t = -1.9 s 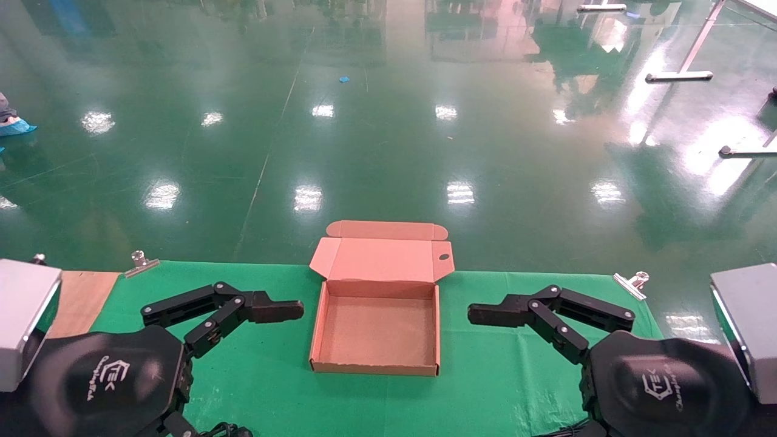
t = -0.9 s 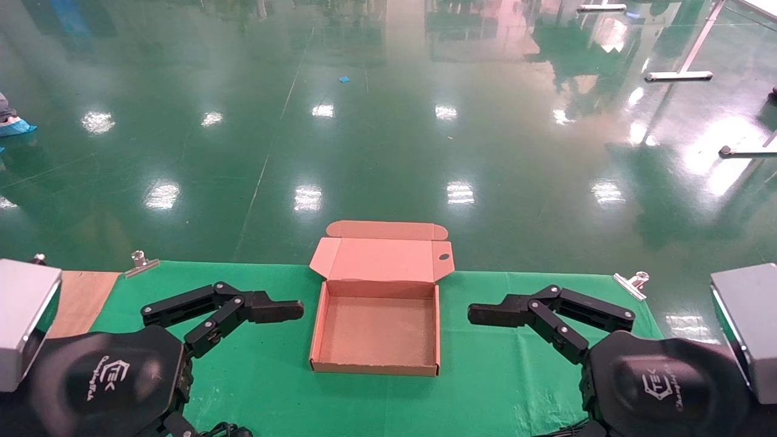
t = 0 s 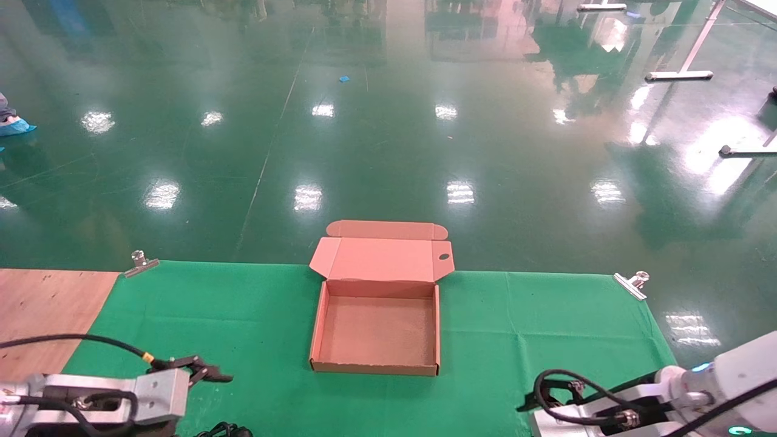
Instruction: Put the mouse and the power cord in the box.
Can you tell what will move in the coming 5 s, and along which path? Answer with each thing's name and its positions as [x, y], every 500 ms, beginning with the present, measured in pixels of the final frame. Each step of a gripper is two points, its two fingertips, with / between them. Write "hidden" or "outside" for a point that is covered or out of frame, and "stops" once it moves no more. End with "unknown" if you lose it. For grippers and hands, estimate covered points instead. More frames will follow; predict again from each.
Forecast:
black power cord: [222, 433] [222, 433] [222, 433] [222, 433] [222, 432] [222, 431] [227, 381] [258, 308] [311, 231] [336, 227] [361, 261]
black wired mouse: hidden hidden hidden hidden hidden hidden hidden [550, 343] [481, 274] [439, 258] [453, 282]
robot's left gripper: outside/[230, 385] outside/[198, 409] outside/[193, 414] outside/[191, 412] outside/[195, 417] outside/[197, 427] [197, 399]/[200, 388] [242, 316]/[245, 306] [296, 229]/[299, 218] [329, 201]/[332, 191] [359, 232]/[360, 223]
robot's right gripper: outside/[525, 423] outside/[552, 416] outside/[549, 408] outside/[550, 407] outside/[554, 415] outside/[558, 429] [557, 404]/[554, 399] [517, 321]/[515, 317] [448, 252]/[446, 247] [426, 242]/[424, 238] [433, 264]/[431, 260]

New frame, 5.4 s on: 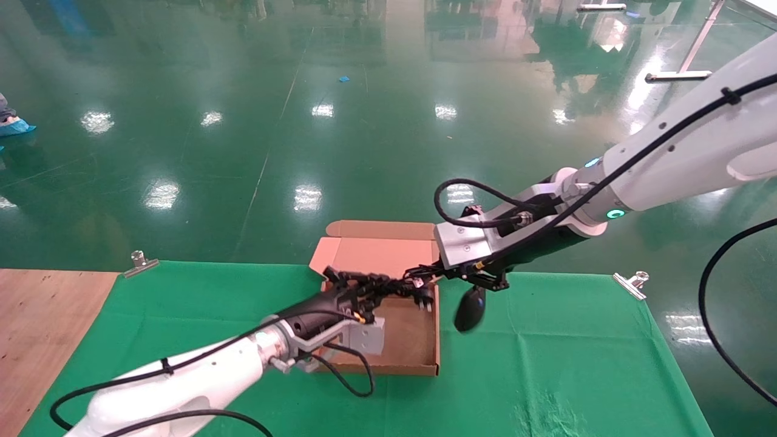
black power cord: [380, 288] [381, 297] [383, 313] [383, 330] stops
black wired mouse: [464, 302] [462, 300] [469, 304] [450, 314] [407, 310] [408, 314] [410, 318] stops
robot's left gripper: [379, 286]/[380, 278] [381, 308]/[382, 300] [383, 309]/[384, 298] [373, 316]/[370, 291] [302, 309]/[287, 265] [282, 269]/[258, 219] [293, 280]/[269, 231] [292, 281]/[268, 232] [292, 281]/[268, 232] [295, 279]/[270, 228] [296, 282]/[272, 224]
robot's right gripper: [444, 281]/[442, 276] [456, 285]/[454, 281] [455, 288]/[453, 284] [424, 288]/[422, 284] [377, 291]/[376, 287] [378, 277]/[377, 274] [377, 302]/[376, 298] [374, 330]/[373, 326] [377, 334]/[375, 327] [373, 355]/[370, 332] [361, 384]/[367, 337]

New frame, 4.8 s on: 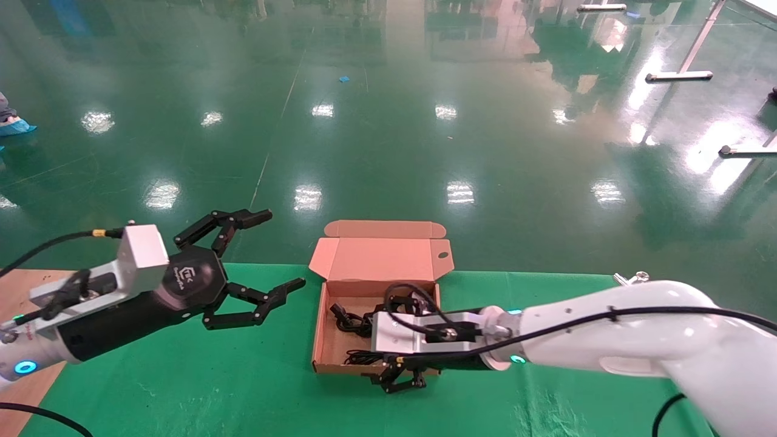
robot's left gripper: [296, 279]/[271, 224] [295, 293]/[274, 229] [292, 337]/[280, 257] [290, 420]/[290, 315] outside/[292, 330] [289, 436]/[291, 326] stops
robot's right gripper: [364, 377]/[365, 338] [364, 387]/[376, 331] [395, 391]/[410, 320] outside/[466, 338] outside/[483, 354] outside/[479, 349] stops

